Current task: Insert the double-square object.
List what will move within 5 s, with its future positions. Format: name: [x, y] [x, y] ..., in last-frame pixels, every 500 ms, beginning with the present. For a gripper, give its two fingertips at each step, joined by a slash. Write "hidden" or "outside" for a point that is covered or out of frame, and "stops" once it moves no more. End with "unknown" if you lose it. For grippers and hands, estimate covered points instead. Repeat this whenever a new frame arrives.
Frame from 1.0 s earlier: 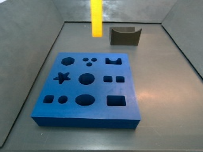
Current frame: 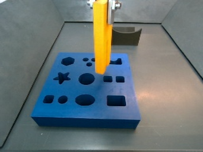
yellow double-square peg: [102, 34] [102, 36] [101, 35] [101, 34] [102, 34] [104, 35] [111, 39] [116, 43] [118, 50] [118, 56] [118, 62]
gripper: [112, 23]/[95, 20] [109, 25]/[95, 21] [105, 27]/[96, 21] [102, 27]/[98, 20] [99, 28]/[100, 20] [102, 26]/[104, 19] [109, 33]/[110, 25] [115, 33]/[116, 25] [121, 45]/[121, 36] [117, 46]/[117, 37] [120, 56]/[118, 47]

